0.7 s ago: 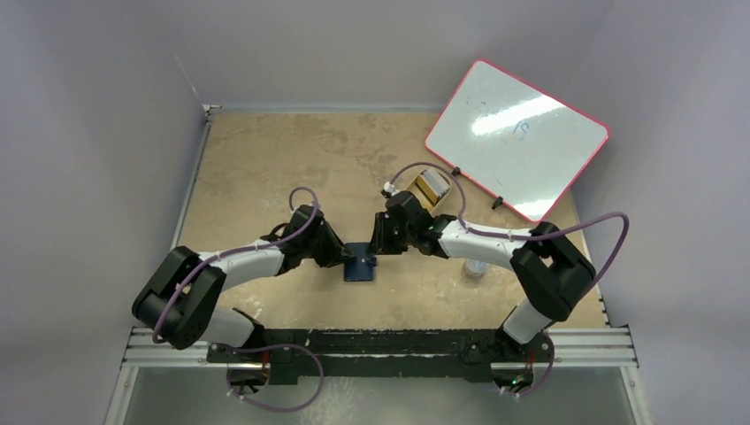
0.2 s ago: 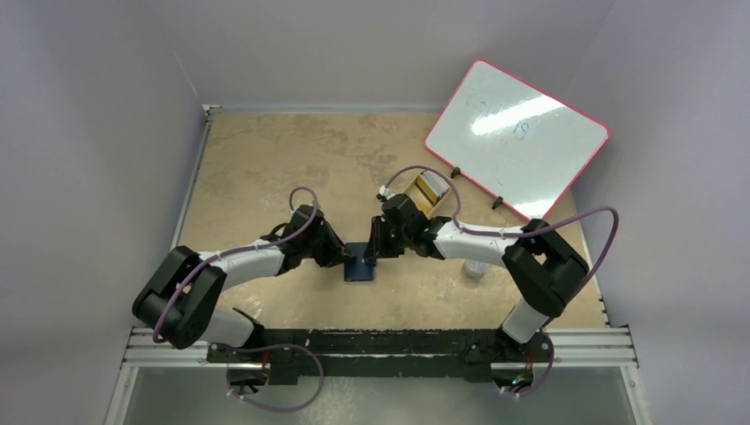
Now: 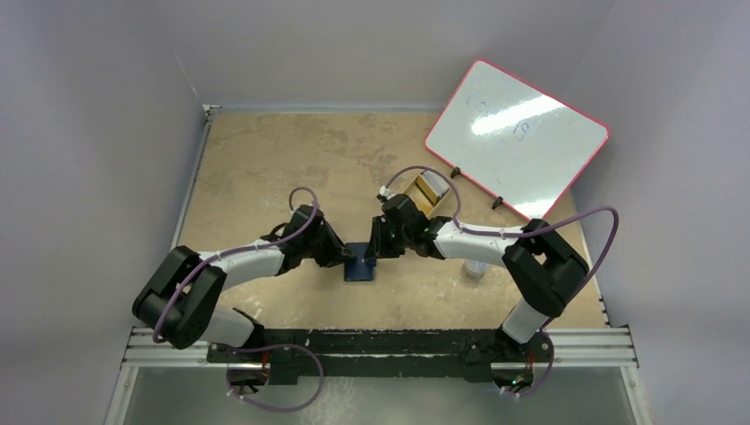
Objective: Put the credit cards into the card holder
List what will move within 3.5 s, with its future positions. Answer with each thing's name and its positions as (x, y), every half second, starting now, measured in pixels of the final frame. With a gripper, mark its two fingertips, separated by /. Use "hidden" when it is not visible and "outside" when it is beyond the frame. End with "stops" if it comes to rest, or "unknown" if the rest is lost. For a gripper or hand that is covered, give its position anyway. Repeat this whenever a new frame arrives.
robot's left gripper: (352, 256)/(354, 255) (352, 256)/(354, 255) (352, 256)/(354, 255) (352, 256)/(354, 255) (352, 256)/(354, 255) (334, 239)/(344, 232) (299, 206)/(318, 198) (290, 197)/(312, 189)
robot's right gripper: (365, 256)/(370, 256) (364, 260)/(368, 260) (363, 260)/(365, 260) (363, 260)/(364, 260) (363, 261)/(365, 260) (359, 252)/(364, 251) (377, 194)/(405, 194) (400, 184)/(432, 184)

